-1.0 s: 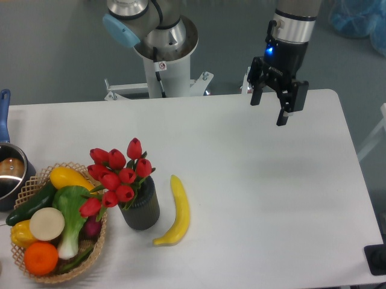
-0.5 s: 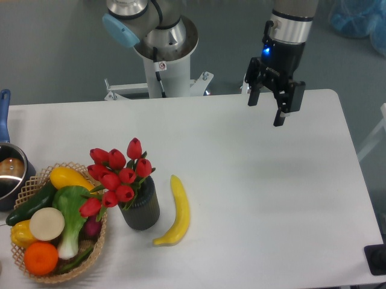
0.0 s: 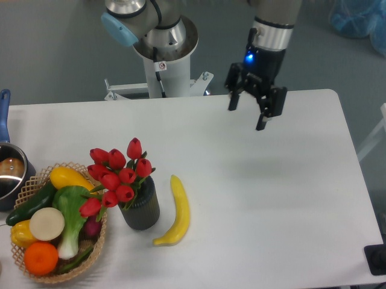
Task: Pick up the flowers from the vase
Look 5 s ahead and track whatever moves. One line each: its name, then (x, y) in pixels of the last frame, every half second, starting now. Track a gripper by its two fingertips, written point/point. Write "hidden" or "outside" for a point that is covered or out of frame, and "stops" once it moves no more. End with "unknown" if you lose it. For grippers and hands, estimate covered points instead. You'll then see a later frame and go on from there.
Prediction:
gripper: (260, 127)/(235, 109) (225, 140)/(197, 122) (194, 146)/(165, 125) (175, 159)/(150, 134) (167, 179)/(144, 152) (159, 193)/(137, 164) (147, 201)/(128, 171) (141, 202)/(121, 171) (134, 201)/(118, 175) (130, 198)/(118, 179) (131, 197)/(120, 179)

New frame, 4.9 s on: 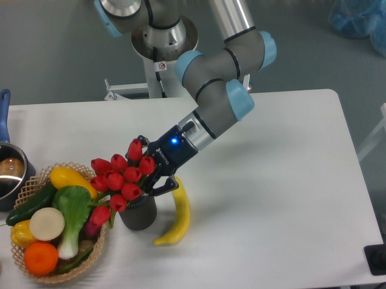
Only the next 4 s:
red tulip bouquet: (121, 180) (126, 172) (126, 161) (125, 149) (124, 137) (131, 128) (149, 123) (181, 124) (217, 128)
gripper: (130, 197)/(119, 179) (133, 194)/(121, 175) (139, 181)/(124, 163) (131, 171)/(116, 151) (127, 162)/(111, 141) (133, 156)/(115, 133) (150, 149)/(131, 125) (168, 155)/(147, 132) (214, 155)/(191, 136)

